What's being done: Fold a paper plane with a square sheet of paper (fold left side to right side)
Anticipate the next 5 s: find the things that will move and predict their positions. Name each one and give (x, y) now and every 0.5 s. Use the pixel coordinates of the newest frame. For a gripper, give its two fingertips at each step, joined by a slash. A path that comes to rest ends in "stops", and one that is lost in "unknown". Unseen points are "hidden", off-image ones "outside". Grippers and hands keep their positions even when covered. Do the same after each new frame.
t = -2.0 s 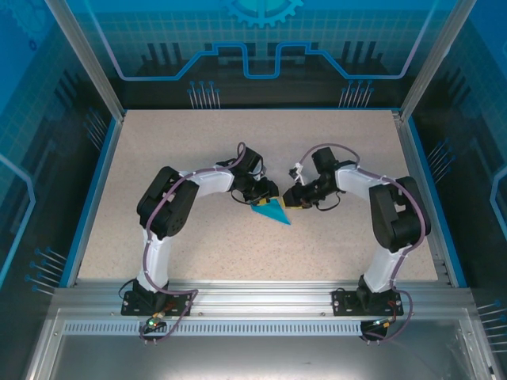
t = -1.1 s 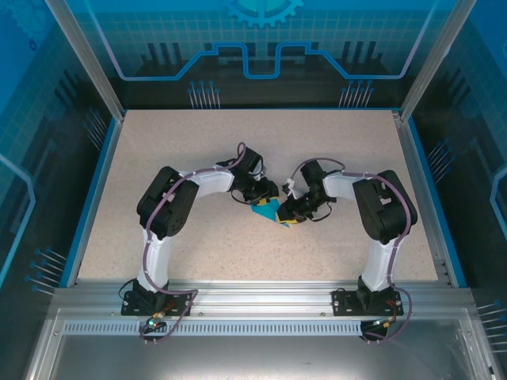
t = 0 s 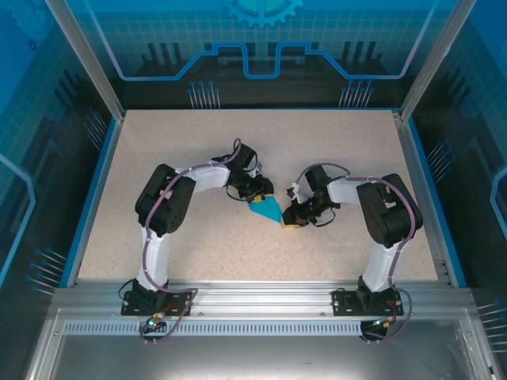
blue folded paper: (263, 204) (250, 191) stops
robot's left gripper: (262, 199)/(271, 195) (248, 187)/(256, 182) (248, 187)/(257, 183) (249, 187)/(258, 183) (249, 190)/(258, 186) (249, 191)/(259, 187) (248, 191)/(258, 187) (241, 190)/(252, 185) (219, 183)/(230, 177) (241, 190)/(252, 187) (242, 194)/(252, 190)
robot's right gripper: (283, 226)/(284, 226) (283, 226)/(285, 227) (269, 196)/(271, 197) (261, 203)/(263, 204) (263, 197)/(266, 198) (266, 205)/(268, 206) stops

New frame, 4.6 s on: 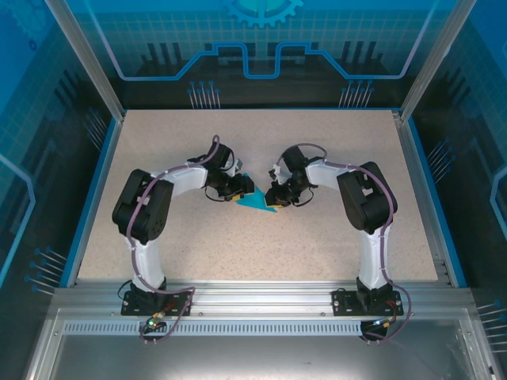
robot's left gripper: (243, 196)/(253, 192) (241, 194)/(251, 191) (244, 183)/(255, 180) (241, 190)/(251, 186) (241, 190)/(250, 186) (241, 190)/(250, 187) (241, 190)/(250, 187) (241, 190)/(250, 187) (242, 191)/(251, 187) (238, 175)/(252, 170) (233, 191)/(245, 183)
robot's right gripper: (267, 207)/(269, 207) (267, 207)/(269, 207) (267, 207)/(269, 207) (268, 207)/(270, 207) (258, 203)/(258, 203) (252, 200)/(252, 200) (253, 200)/(253, 200) (266, 207)/(266, 207) (280, 213)/(280, 213) (291, 210)/(301, 212) (283, 199)/(295, 199)

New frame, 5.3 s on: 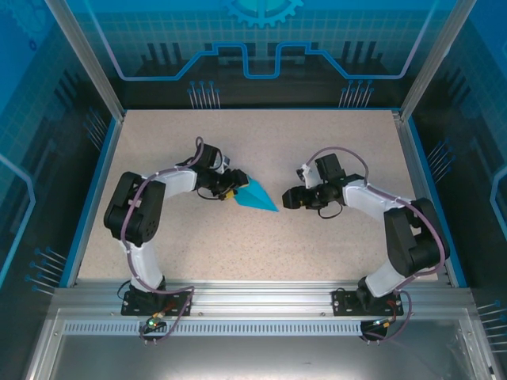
blue folded paper: (250, 193) (252, 193) (260, 165) (269, 159) (271, 163) (269, 166) (274, 165) (284, 171) (284, 187) (280, 192) (280, 193)
robot's left gripper: (236, 193)/(247, 185) (247, 185)/(253, 180) (254, 160)/(254, 160) (263, 153)/(263, 153) (263, 161)/(263, 162) (265, 165)/(265, 165) (262, 157)/(267, 170) (200, 144)/(224, 148) (168, 167)/(195, 154) (171, 167)/(197, 153) (195, 166)/(221, 157)
robot's right gripper: (283, 203)/(296, 204) (283, 203)/(298, 204) (297, 184)/(310, 188) (297, 182)/(301, 170) (281, 193)/(282, 179) (281, 188)/(282, 184) (284, 185)/(284, 184) (295, 187)/(295, 186) (293, 190)/(295, 188) (278, 213)/(287, 200) (285, 200)/(312, 188)

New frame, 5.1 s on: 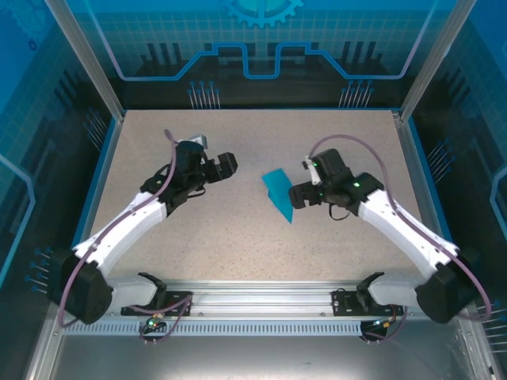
blue folded paper: (280, 193) (280, 193) (282, 193) (285, 185) (285, 185) (283, 188) (278, 193) (275, 197) (277, 201) stops
robot's left gripper: (207, 168)/(231, 160) (253, 187)/(269, 180) (270, 184)/(282, 179) (276, 181)/(277, 181) (276, 178)/(276, 178) (276, 180)/(276, 181) (248, 171)/(261, 177) (249, 201)/(265, 210) (264, 214)/(281, 226) (267, 214)/(280, 225) (269, 217)/(277, 224)
robot's right gripper: (295, 195)/(322, 186) (306, 197)/(331, 198) (307, 194)/(329, 195) (312, 184)/(330, 187) (302, 179)/(309, 178) (295, 183)/(296, 182) (284, 184)/(284, 184) (283, 189)/(284, 190) (286, 195)/(286, 196) stops

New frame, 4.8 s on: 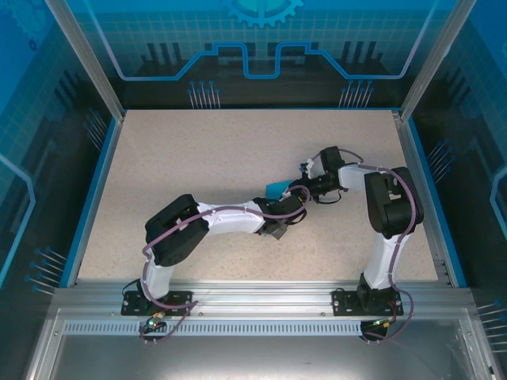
blue folded paper: (278, 203) (277, 204) (276, 204) (271, 202) (267, 199) stops
robot's left gripper: (268, 216)/(277, 224) (270, 219)/(276, 224) (272, 220)/(275, 222) (264, 217)/(266, 218) (264, 213)/(265, 213) (265, 212)/(265, 212) (265, 211)/(266, 211) (266, 210)/(269, 208) (254, 206)/(260, 202) (252, 192)/(257, 188) (257, 190)/(260, 186)
robot's right gripper: (285, 196)/(286, 196) (285, 195)/(287, 197) (300, 183)/(308, 190) (296, 194)/(307, 201) (276, 199)/(287, 204) (270, 195)/(279, 199) (266, 190)/(276, 195) stops

